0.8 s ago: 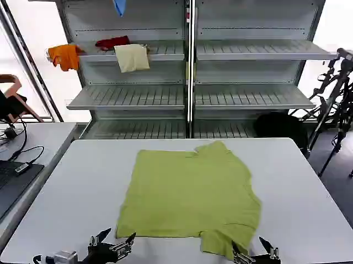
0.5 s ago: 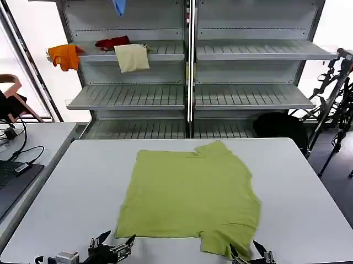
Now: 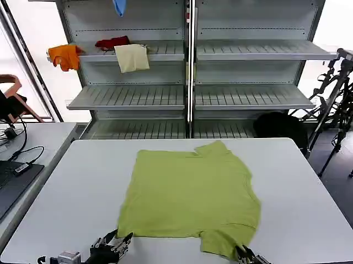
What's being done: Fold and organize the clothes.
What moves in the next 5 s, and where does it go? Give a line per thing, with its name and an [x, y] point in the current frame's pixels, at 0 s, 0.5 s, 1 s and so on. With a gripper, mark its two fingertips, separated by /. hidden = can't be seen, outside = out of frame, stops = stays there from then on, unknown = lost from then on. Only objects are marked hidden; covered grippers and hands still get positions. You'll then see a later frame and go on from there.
green T-shirt: [191, 197] [192, 195] [193, 194] [193, 190] [192, 185] [192, 180] stops
robot's left gripper: [125, 233]/[126, 233] [127, 234]/[127, 234] [128, 219]/[128, 219] [130, 202]/[130, 202] [130, 193]/[130, 193] [132, 191]/[132, 191] [132, 191]/[132, 191] [119, 188]/[139, 190] [122, 189]/[141, 192] [124, 193]/[143, 196] [125, 196]/[140, 198]
robot's right gripper: [239, 242]/[239, 242] [239, 240]/[239, 240] [239, 226]/[239, 226] [239, 203]/[239, 203] [235, 189]/[235, 189] [235, 184]/[235, 184] [225, 182]/[244, 181] [227, 178]/[248, 176] [233, 182]/[253, 180] [240, 199]/[261, 197] [249, 203]/[256, 203]

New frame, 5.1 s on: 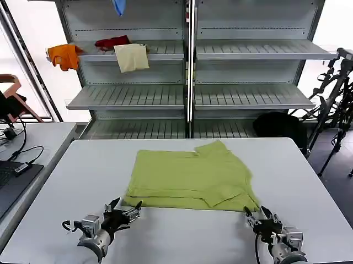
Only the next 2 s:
green T-shirt: [191, 178] [191, 179] [191, 180] [183, 192] [175, 203]
robot's left gripper: [128, 197]/[137, 198] [132, 199]/[132, 199] [130, 199]/[130, 199] [117, 214]/[117, 214] [92, 227]/[115, 228]
robot's right gripper: [249, 203]/[255, 203] [252, 205]/[252, 205] [250, 206]/[250, 206] [244, 217]/[244, 217] [229, 231]/[253, 228]

